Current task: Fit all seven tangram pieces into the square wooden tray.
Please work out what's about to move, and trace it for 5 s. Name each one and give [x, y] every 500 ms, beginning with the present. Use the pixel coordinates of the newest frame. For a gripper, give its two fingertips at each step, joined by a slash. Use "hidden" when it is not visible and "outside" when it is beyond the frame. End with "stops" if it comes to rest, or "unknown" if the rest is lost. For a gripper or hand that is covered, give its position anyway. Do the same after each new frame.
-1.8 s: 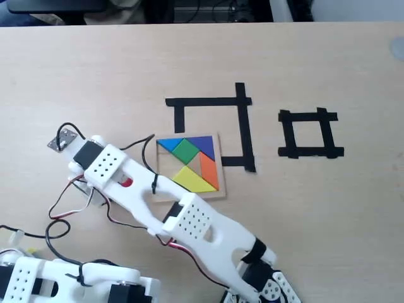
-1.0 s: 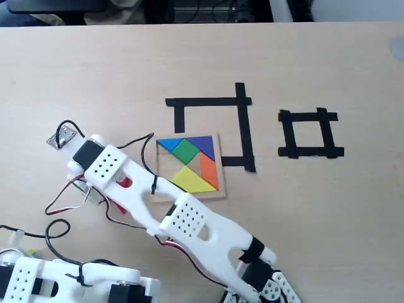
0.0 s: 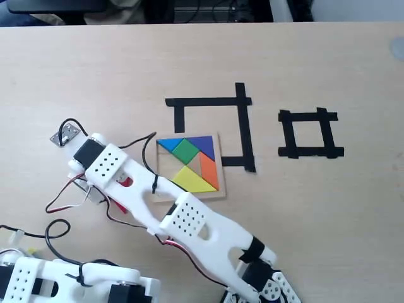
red triangle tangram piece: [117, 187] [111, 186] [97, 179] [95, 177] [95, 177] hidden hidden [96, 181] [96, 181] hidden hidden
right gripper: [107, 199]/[123, 177] [109, 195]/[129, 174] [104, 194]/[116, 174] [105, 191]/[112, 168] [104, 190]/[105, 164] [99, 191]/[100, 166] [94, 196]/[98, 170] [93, 202]/[98, 175] [93, 204]/[97, 176] [95, 203]/[99, 174] [97, 203]/[99, 173]

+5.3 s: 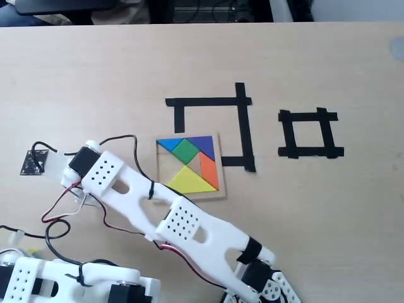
red triangle tangram piece: hidden hidden [105, 177] [106, 177] [112, 177] [122, 177] [128, 177] [128, 177] [128, 177] [128, 177] [127, 186]
right gripper: [97, 203]/[99, 173] [100, 200]/[99, 170] [105, 197]/[106, 168] [108, 196]/[111, 166] [109, 196]/[114, 166] [111, 191]/[122, 164] [112, 187]/[129, 164] [112, 187]/[131, 166] [113, 188]/[133, 169] stops

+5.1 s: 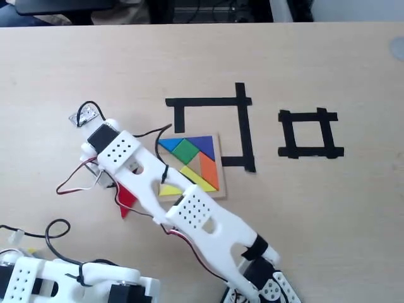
red triangle tangram piece: [127, 189] [130, 191] [130, 191] [130, 191] [130, 191] [129, 191] [126, 188] [123, 185] [121, 182] stops
left gripper: [33, 259]/[33, 251] [37, 254]/[39, 247] [51, 234]/[59, 230] [84, 194]/[105, 191] [117, 181]/[145, 183] [114, 184]/[143, 183] [113, 190]/[141, 186] [110, 185]/[136, 176] [107, 181]/[131, 165] [107, 183]/[134, 169] [106, 184]/[137, 171]
right gripper: [115, 185]/[136, 169] [124, 170]/[145, 156] [163, 146]/[180, 135] [260, 139]/[278, 137] [259, 170]/[278, 170] [258, 172]/[276, 173] [256, 173]/[275, 173] [253, 174]/[273, 173] stops

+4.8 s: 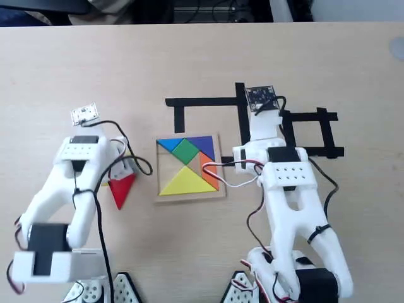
left gripper: [106, 184]/[135, 172] [107, 185]/[138, 171] [106, 187]/[139, 172] [106, 185]/[138, 171] [105, 182]/[137, 170] [104, 181]/[135, 170] [95, 171]/[122, 163] [74, 151]/[100, 143] [63, 153]/[85, 148] [71, 188]/[80, 188] [88, 191]/[95, 191]
right gripper: [251, 175]/[270, 173] [251, 175]/[270, 173] [251, 175]/[270, 173] [251, 175]/[270, 173] [251, 175]/[270, 173] [250, 176]/[270, 173] [256, 165]/[275, 162] [272, 134]/[288, 133] [277, 128]/[289, 128] [266, 158]/[273, 157] [266, 150]/[273, 150]

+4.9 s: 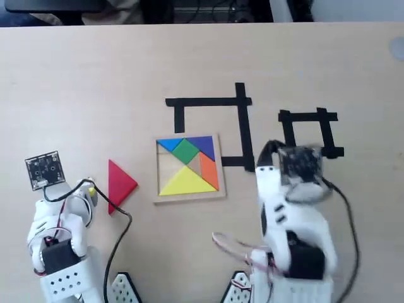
left gripper: [87, 192]/[94, 193] [91, 187]/[98, 186] [91, 187]/[98, 186] [91, 187]/[98, 186] [89, 189]/[96, 188] [87, 183]/[100, 182] [91, 168]/[115, 164] [100, 178]/[129, 174] [97, 188]/[132, 179] [101, 185]/[136, 178] [105, 182]/[140, 177]
right gripper: [269, 143]/[276, 143] [252, 180]/[259, 179] [244, 199]/[251, 197] [244, 199]/[251, 197] [242, 200]/[249, 197] [235, 202]/[241, 199] [228, 198]/[234, 195] [226, 182]/[232, 178] [222, 194]/[227, 189] stops

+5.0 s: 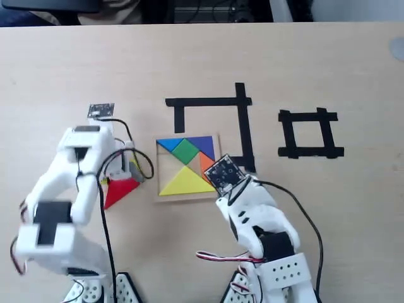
red triangle tangram piece: [120, 183] [120, 184] [119, 185] [118, 181] [120, 169] [120, 163] [120, 163] [122, 163] [125, 164] stops
left gripper: [105, 182]/[140, 177] [105, 179]/[135, 181] [106, 177]/[131, 184] [106, 175]/[125, 186] [109, 161]/[130, 172] [106, 154]/[134, 162] [104, 155]/[135, 161] [107, 160]/[140, 166] [102, 158]/[135, 164] [85, 148]/[115, 152] [103, 150]/[128, 154]

